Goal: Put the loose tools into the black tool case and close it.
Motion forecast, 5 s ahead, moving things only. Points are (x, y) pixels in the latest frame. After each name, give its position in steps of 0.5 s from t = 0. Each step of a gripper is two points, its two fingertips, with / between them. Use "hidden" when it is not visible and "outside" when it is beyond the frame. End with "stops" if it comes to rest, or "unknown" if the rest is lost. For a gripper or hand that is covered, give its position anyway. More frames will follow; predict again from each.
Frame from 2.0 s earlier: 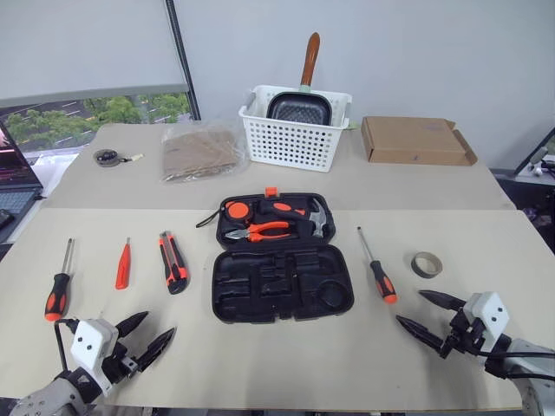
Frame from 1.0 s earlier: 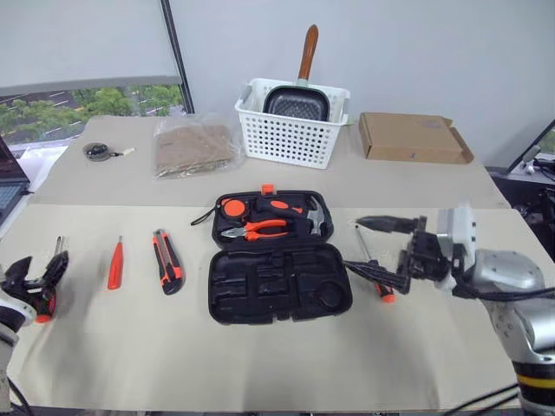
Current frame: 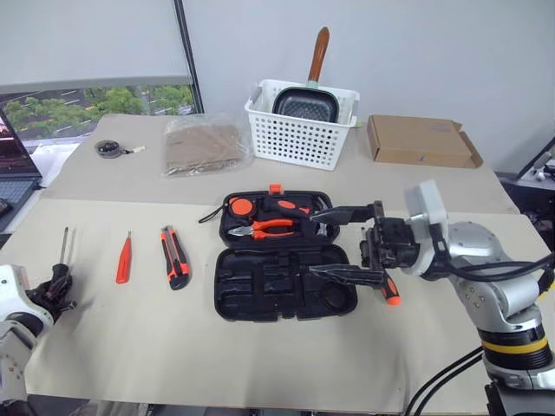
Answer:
black and orange Phillips screwdriver: (60, 276) (217, 218) (257, 247) (261, 251) (264, 253) (269, 257) (266, 257) (268, 254) (269, 253) stops
left gripper: (53, 280)/(69, 276) (219, 216)/(222, 223) (252, 241)/(252, 254) (254, 245)/(253, 257) (258, 247)/(257, 258) (263, 251)/(261, 263) (261, 251)/(260, 263) (264, 249)/(264, 260) (269, 247)/(270, 257) (277, 244)/(279, 252) (285, 242)/(288, 247)
right gripper: (309, 218)/(309, 269) (336, 227)/(332, 273) (371, 238)/(357, 275) (376, 240)/(360, 277) (379, 238)/(362, 275) (380, 237)/(362, 275) (381, 241)/(362, 277) (381, 240)/(362, 277) (380, 240)/(361, 277) stops

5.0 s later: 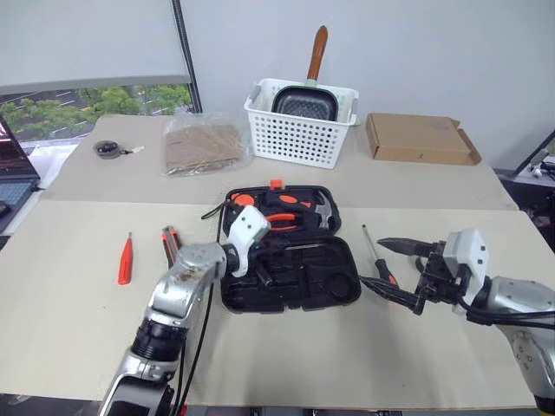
black and orange Phillips screwdriver: (269, 250) (269, 250) (269, 250) (269, 250) (268, 251) (266, 252) (262, 252) (258, 251) stops
black and orange flathead screwdriver: (379, 271) (379, 271) (379, 271) (379, 271) (379, 271) (372, 262) (356, 238) (339, 214) (314, 220) (303, 239) (292, 253)
orange voltage tester pen: (127, 261) (127, 261) (127, 261) (127, 261) (127, 261) (124, 262) (118, 264) (112, 267) stops
orange and black utility knife: (173, 261) (173, 261) (173, 261) (173, 261) (173, 261) (172, 261) (168, 262) (164, 262) stops
roll of black tape: (426, 264) (426, 264) (426, 264) (426, 264) (426, 264) (424, 263) (421, 261) (418, 258) (416, 257) (416, 257) hidden
black tool case: (286, 250) (286, 250) (286, 250) (286, 250) (286, 250) (284, 250) (280, 250) (275, 250) stops
left gripper: (285, 242)/(288, 247) (285, 248)/(288, 254) (297, 244)/(299, 249) (283, 236)/(285, 242) (287, 241)/(290, 247) (279, 241)/(283, 252) (262, 234)/(270, 257) (245, 226)/(256, 263) (228, 233)/(239, 271) (215, 244)/(229, 282) (206, 252)/(222, 290)
right gripper: (376, 242)/(358, 277) (376, 242)/(358, 277) (376, 242)/(358, 278) (376, 243)/(357, 279) (377, 247)/(358, 282) (373, 242)/(356, 272) (356, 227)/(345, 249) (338, 212)/(335, 227) (310, 212)/(309, 227) (300, 210)/(298, 235) (290, 207)/(285, 231)

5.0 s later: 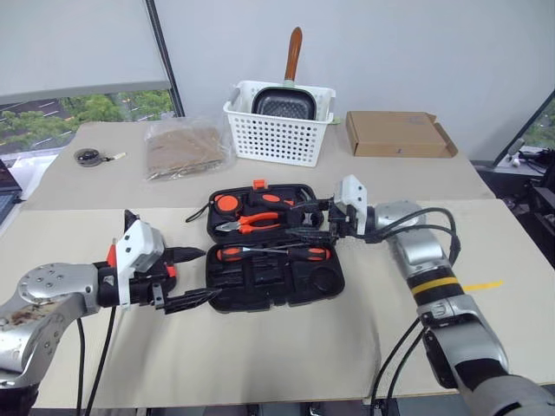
orange voltage tester pen: (110, 268) (110, 268) (110, 268) (110, 268) (110, 268) (110, 267) (114, 263) (145, 248) (218, 216) (251, 270) (241, 268)
left gripper: (206, 252)/(222, 290) (209, 251)/(224, 287) (210, 250)/(225, 286) (209, 250)/(225, 286) (172, 251)/(195, 276) (89, 254)/(130, 253) (94, 271)/(121, 265) (135, 249)/(147, 252) (205, 214)/(209, 226) (243, 264)/(245, 276) (234, 263)/(235, 275)
right gripper: (290, 207)/(285, 231) (285, 240)/(285, 249) (282, 243)/(282, 249) (283, 251)/(283, 257) (278, 238)/(277, 255) (274, 209)/(271, 249) (313, 200)/(313, 237) (331, 205)/(329, 242) (333, 212)/(330, 250) (348, 215)/(342, 252) (347, 216)/(342, 253)

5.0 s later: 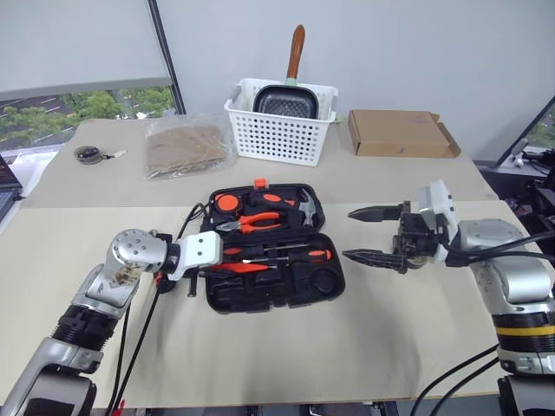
orange voltage tester pen: (241, 268) (248, 266) (254, 265) (253, 268) (255, 270) (248, 272) stops
left gripper: (234, 263)/(235, 275) (239, 261)/(241, 273) (245, 259)/(246, 271) (245, 261)/(245, 275) (246, 260)/(242, 273) (244, 256)/(245, 266) (267, 255)/(269, 260) (262, 268)/(264, 273) (262, 264)/(264, 269) (239, 261)/(249, 263) (199, 257)/(221, 256)
right gripper: (347, 216)/(342, 253) (347, 217)/(341, 254) (347, 217)/(341, 254) (345, 218)/(339, 254) (344, 217)/(338, 254) (341, 216)/(336, 253) (338, 216)/(335, 253) (339, 218)/(335, 256) (334, 217)/(330, 253) (332, 213)/(329, 250) (331, 208)/(328, 244)

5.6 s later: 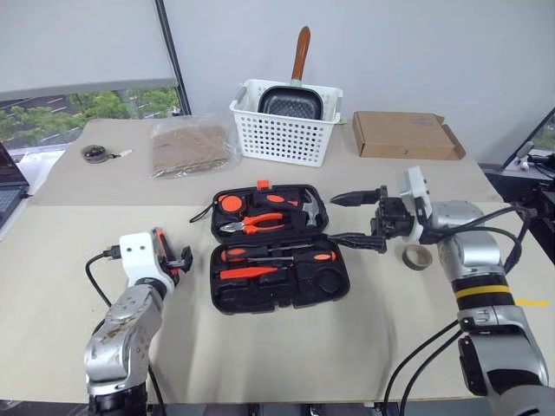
orange and black utility knife: (166, 259) (160, 256) (154, 251) (211, 255) (253, 279) (264, 285) (267, 288) (271, 292) stops
left gripper: (151, 251)/(188, 247) (149, 250)/(177, 246) (146, 250)/(164, 247) (203, 250)/(211, 263) (246, 270)/(246, 291) (254, 276)/(255, 295) (259, 278)/(262, 298) (267, 277)/(271, 297) (281, 273)/(284, 285) (286, 276)/(289, 282) (288, 273)/(290, 279)
right gripper: (330, 201)/(326, 237) (329, 201)/(327, 238) (330, 202)/(328, 239) (338, 210)/(335, 247) (346, 219)/(344, 258) (351, 226)/(350, 265) (351, 227)/(350, 267) (350, 228)/(349, 267) (350, 227)/(348, 266) (351, 227)/(349, 266) (365, 227)/(360, 264)

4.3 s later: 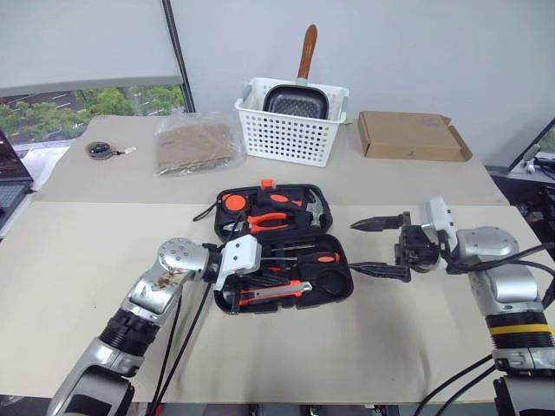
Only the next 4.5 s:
roll of black tape: (421, 259) (421, 259) (421, 259) (421, 259) (413, 253) (405, 248) (357, 250) (334, 272) (333, 279) (330, 281)
left gripper: (287, 275)/(290, 282) (285, 278)/(287, 283) (293, 265)/(295, 273) (293, 234)/(294, 281) (287, 243)/(289, 288) (281, 251)/(284, 296) (265, 254)/(271, 299) (259, 257)/(267, 302) (259, 257)/(267, 302) (252, 255)/(261, 299)
right gripper: (349, 226)/(347, 265) (354, 227)/(351, 266) (382, 228)/(374, 262) (417, 246)/(406, 275) (411, 248)/(404, 265) (404, 250)/(401, 256) (358, 254)/(356, 261) (338, 276)/(335, 283) (337, 284)/(334, 291) (330, 271)/(330, 293)

